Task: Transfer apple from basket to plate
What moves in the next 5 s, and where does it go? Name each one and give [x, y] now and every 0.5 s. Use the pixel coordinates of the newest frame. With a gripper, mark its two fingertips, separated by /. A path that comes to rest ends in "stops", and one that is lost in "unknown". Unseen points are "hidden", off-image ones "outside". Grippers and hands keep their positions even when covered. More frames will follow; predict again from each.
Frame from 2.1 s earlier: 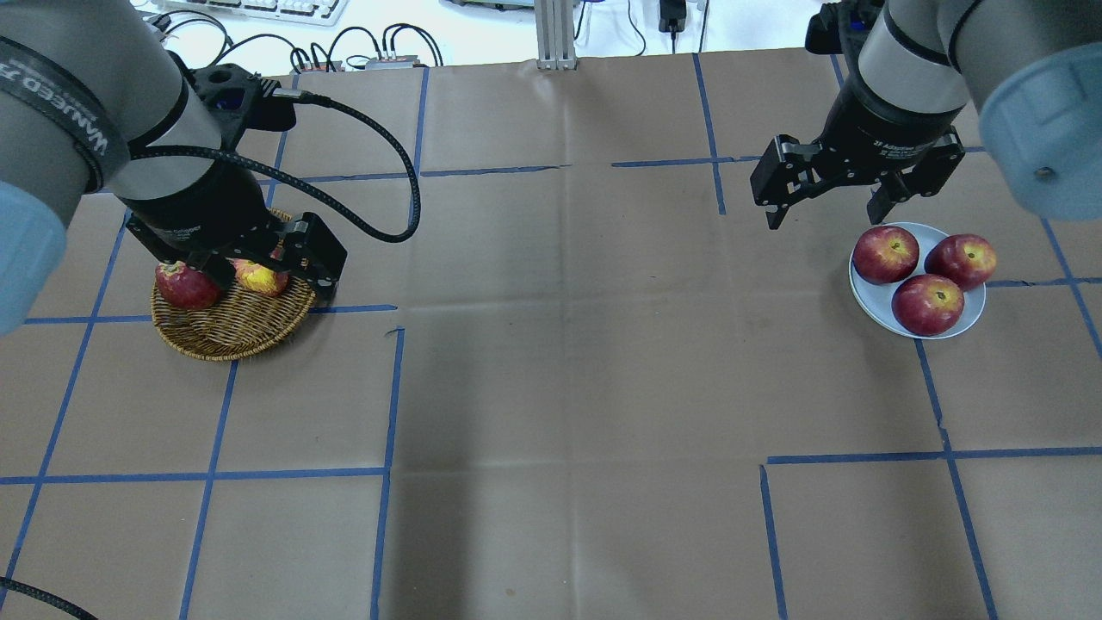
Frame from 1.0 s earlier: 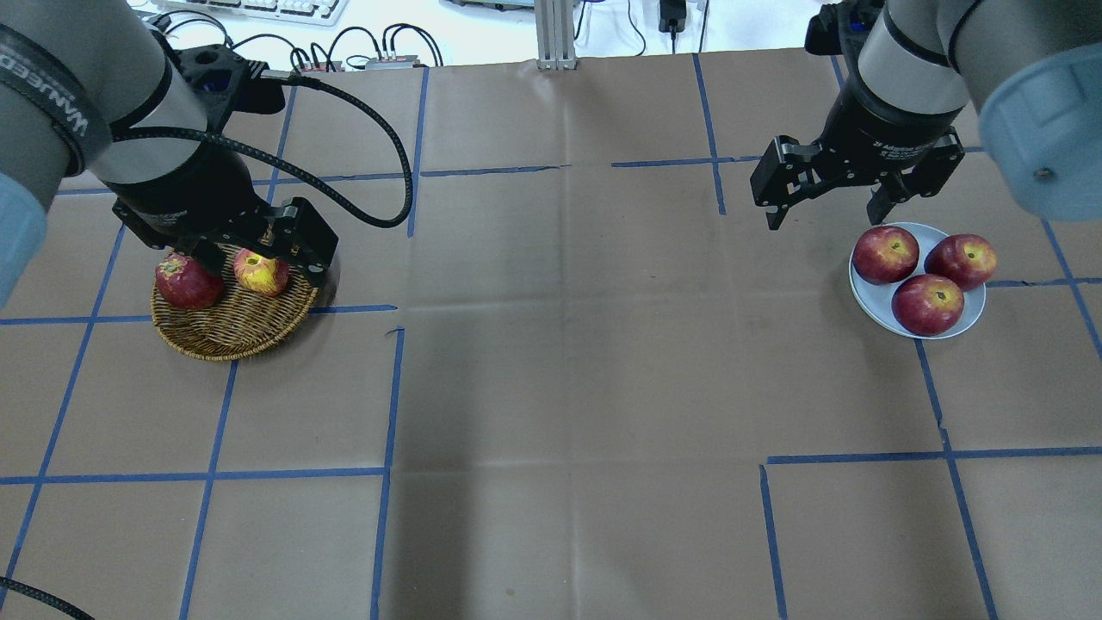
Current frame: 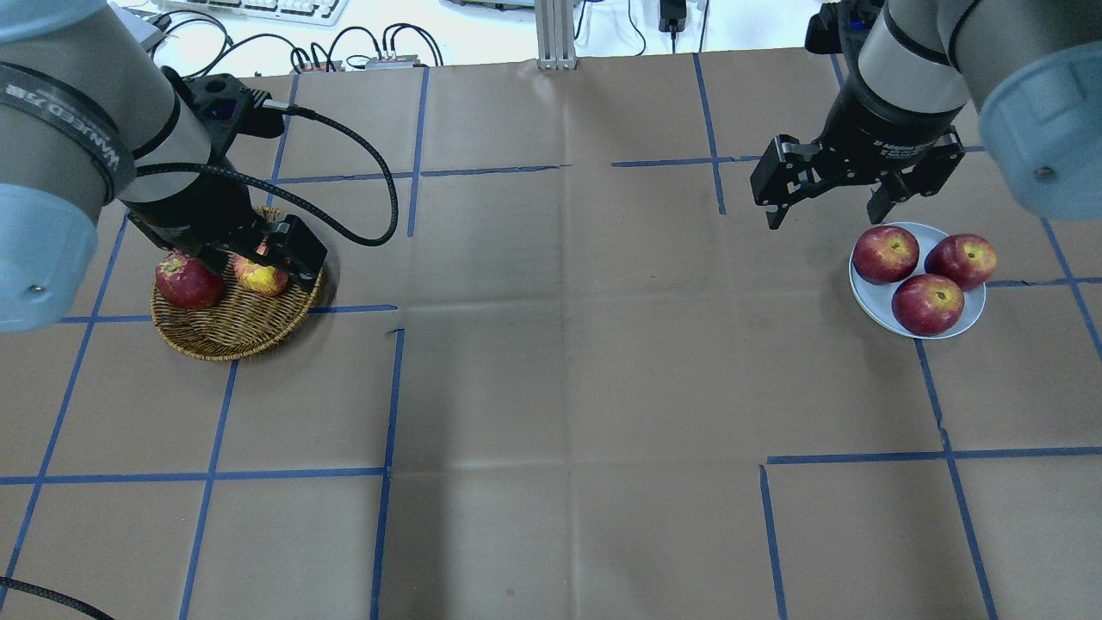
red-yellow apple: [260, 269] [260, 269] [260, 269] [260, 269] [257, 269] [266, 251] [399, 244] [539, 275] [558, 283] stops
robot's left gripper: [228, 268]/[309, 283] [212, 258]/[277, 274] [220, 239]/[276, 252] [237, 258]/[288, 269] [247, 271]/[281, 277] [262, 254]/[293, 256] [394, 243]/[430, 243] [521, 277]/[555, 275] [543, 287]/[575, 285] [545, 293]/[577, 291] [536, 287]/[586, 283]

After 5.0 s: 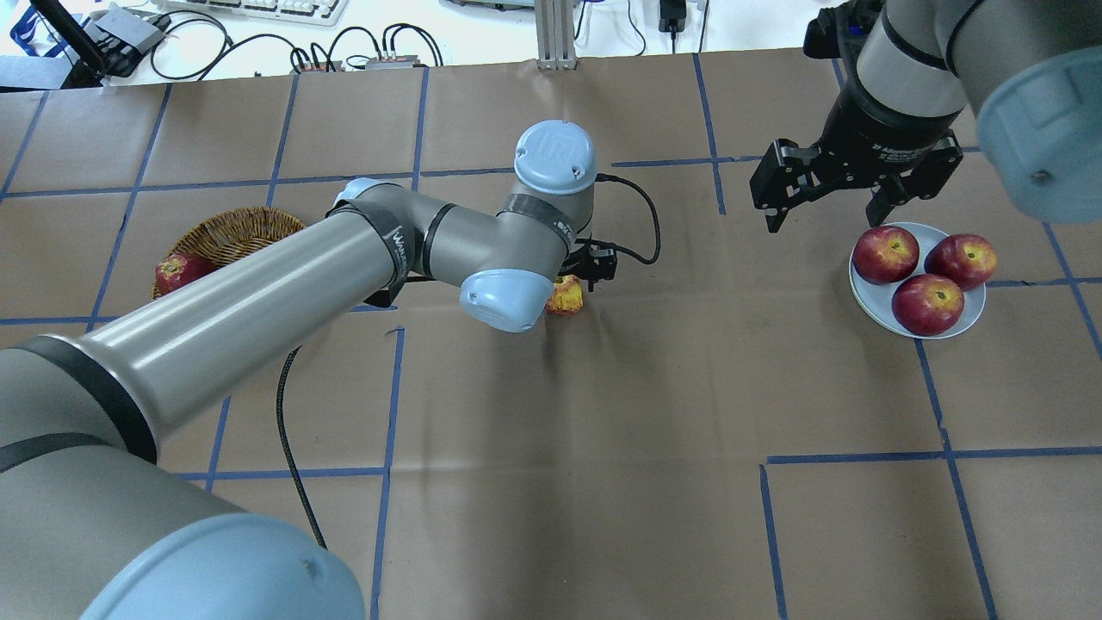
red-yellow apple: [563, 289] [562, 288] [561, 288] [561, 288] [561, 288] [561, 288] [561, 288] [561, 288] [562, 288] [574, 275] [635, 233]
robot's left gripper: [538, 288]/[584, 285] [513, 242]/[581, 239] [412, 172]/[496, 180] [278, 176]/[368, 191] [238, 247]/[327, 260] [227, 261]/[317, 273] stops
robot's right gripper: [775, 223]/[867, 219] [774, 223]/[867, 219] [772, 222]/[863, 218] [741, 214]/[829, 212] [654, 210]/[738, 209] [560, 235]/[633, 236] [533, 261]/[598, 262] [533, 280]/[594, 280] [539, 291]/[590, 290] [550, 280]/[584, 280] [616, 230]/[654, 229]

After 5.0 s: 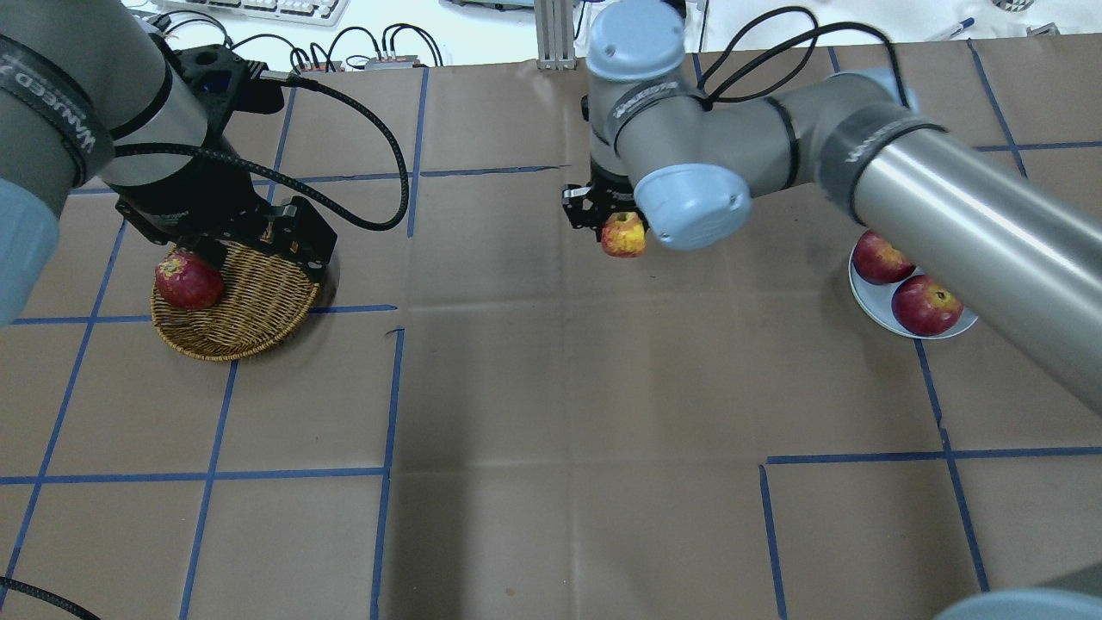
red-yellow apple: [623, 232] [795, 233] [956, 235] [957, 243] [954, 248] stops
robot's left gripper: [228, 262]/[318, 273] [228, 262]/[318, 273] [231, 254]/[321, 265] [233, 245]/[322, 256] [233, 234]/[322, 245] [231, 238]/[321, 250] [229, 247]/[319, 259] [230, 249]/[320, 260] stops
robot's right gripper: [605, 234]/[643, 233] [789, 214]/[831, 209] [923, 238]/[962, 231] [930, 245]/[966, 238] [933, 253]/[967, 246] [923, 254]/[965, 246] [925, 237]/[988, 224] [877, 223]/[950, 209] [805, 231]/[890, 224] [776, 243]/[868, 237] [772, 242]/[865, 234]

